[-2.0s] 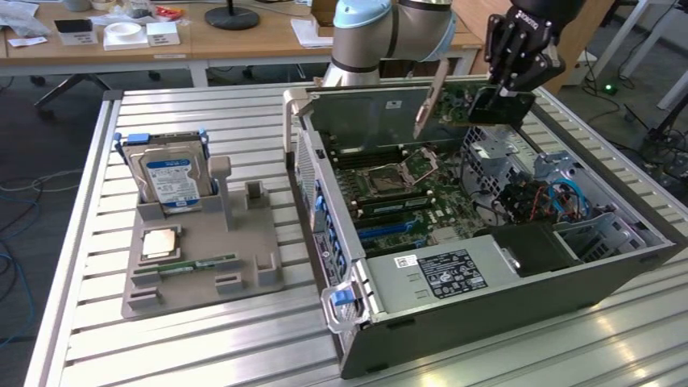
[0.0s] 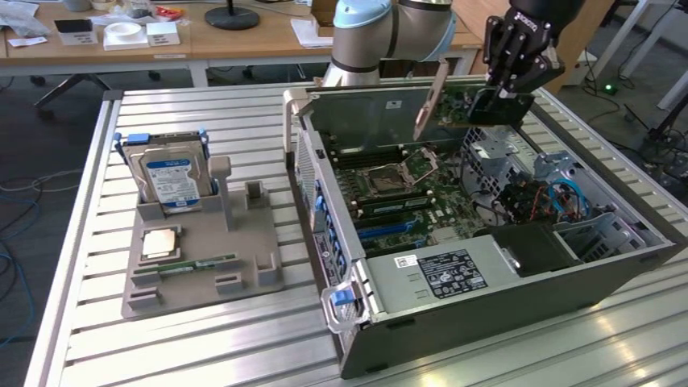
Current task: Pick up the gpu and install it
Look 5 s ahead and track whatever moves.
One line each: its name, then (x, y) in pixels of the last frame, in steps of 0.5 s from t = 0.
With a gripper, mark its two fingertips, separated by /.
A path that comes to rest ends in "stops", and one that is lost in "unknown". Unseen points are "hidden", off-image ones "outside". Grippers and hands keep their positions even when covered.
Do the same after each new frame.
graphics card: (475, 105) (473, 108) (470, 110) (468, 113) (466, 115) (464, 117) (462, 120) (460, 122) (459, 125) (457, 127) (456, 130)
gripper: (486, 102)/(492, 109) (485, 104)/(491, 111) (482, 106)/(487, 113) (478, 109)/(484, 116) (476, 112)/(481, 119) (472, 115)/(478, 123) (470, 118)/(476, 126) (470, 118)/(476, 126) (469, 120)/(475, 128) (467, 125)/(473, 133) (465, 129)/(471, 137)

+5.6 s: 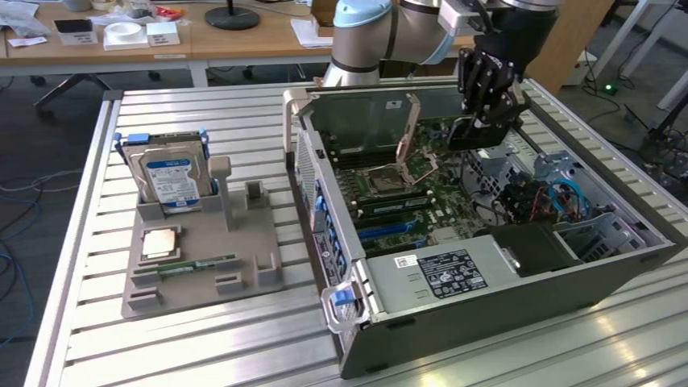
graphics card: (454, 133) (450, 135) (447, 136) (446, 137) (443, 141) (443, 142) (443, 145) (444, 153) stops
gripper: (465, 129)/(470, 137) (461, 130)/(466, 138) (457, 131)/(463, 138) (456, 131)/(462, 139) (455, 135)/(460, 143) (453, 138)/(458, 146) (455, 142)/(460, 150) (456, 148)/(461, 156) stops

